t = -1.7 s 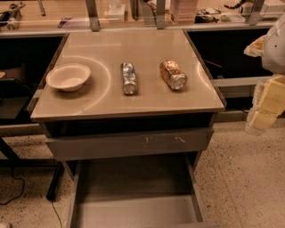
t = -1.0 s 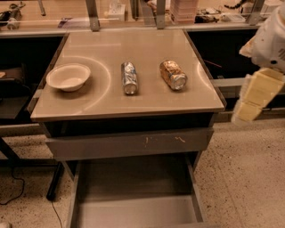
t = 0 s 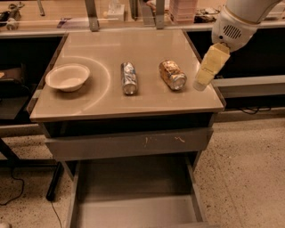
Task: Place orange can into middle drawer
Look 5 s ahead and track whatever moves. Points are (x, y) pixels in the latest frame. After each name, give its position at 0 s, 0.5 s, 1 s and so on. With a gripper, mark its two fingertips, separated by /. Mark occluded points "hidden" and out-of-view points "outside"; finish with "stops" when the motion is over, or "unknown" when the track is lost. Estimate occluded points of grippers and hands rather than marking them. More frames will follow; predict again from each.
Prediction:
orange can: (173, 75) (173, 75) (173, 75) (173, 75) (173, 75) (173, 75) (173, 75) (173, 75) (173, 75) (171, 78) (168, 78)
robot gripper: (198, 88)/(216, 53) (186, 84)/(206, 52) (170, 75)/(189, 53) (158, 69)/(176, 55) (159, 73)/(179, 59) (157, 77)/(177, 63) (155, 81)/(176, 66) (154, 83)/(175, 69) (155, 84)/(175, 69) (159, 82)/(171, 73) (159, 81)/(168, 73)

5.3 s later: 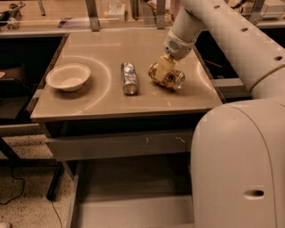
orange can: (167, 77) (176, 75) (185, 86) (186, 92) (183, 108) (180, 128) (176, 149) (163, 178) (151, 208) (144, 210) (136, 213)
robot gripper: (157, 81)/(167, 72) (167, 80)/(176, 71) (175, 91)/(185, 81) (175, 96)/(185, 86) (172, 112)/(182, 101) (168, 132)/(178, 120) (163, 152)/(174, 140) (150, 181)/(161, 170) (139, 208)/(150, 199) (132, 212)/(143, 202) (126, 215)/(136, 206)

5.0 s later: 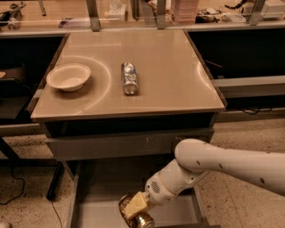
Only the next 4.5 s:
orange can: (136, 213) (132, 206) (132, 197) (132, 198) (131, 200) (131, 200) (132, 199) (132, 199) (128, 202) (125, 205)
robot gripper: (126, 215)/(136, 206) (122, 204)/(133, 197) (123, 194)/(133, 188) (124, 195)/(133, 189) (124, 195)/(132, 189) (124, 195)/(132, 189) (124, 195)/(133, 189) (124, 195)/(132, 188) (120, 192)/(130, 185) (117, 189)/(127, 182)

